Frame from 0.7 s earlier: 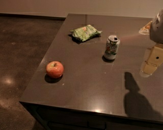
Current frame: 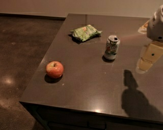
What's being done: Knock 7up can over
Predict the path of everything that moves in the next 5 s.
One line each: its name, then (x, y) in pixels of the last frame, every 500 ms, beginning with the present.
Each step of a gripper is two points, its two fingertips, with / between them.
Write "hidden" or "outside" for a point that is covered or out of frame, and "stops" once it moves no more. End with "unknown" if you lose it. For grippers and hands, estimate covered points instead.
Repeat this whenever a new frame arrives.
white and green 7up can: (112, 47) (112, 47) (112, 47) (112, 47) (112, 47) (112, 47) (112, 47) (113, 42) (117, 40) (120, 42) (120, 47)
robot gripper: (140, 71)/(139, 31) (130, 63)/(140, 33) (122, 56)/(135, 38) (115, 54)/(128, 39) (111, 52)/(123, 40) (108, 52)/(119, 41) (107, 49)/(114, 43) (109, 44)/(115, 39) (112, 42)/(118, 37) (115, 44)/(121, 39) (116, 49)/(121, 43)

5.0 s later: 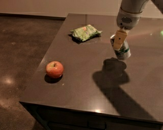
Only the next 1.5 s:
white and green 7up can: (120, 47) (119, 50) (118, 53) (107, 53)
robot gripper: (116, 49)/(121, 43) (115, 52)/(120, 46) (114, 55)/(119, 49) (112, 63)/(118, 49)

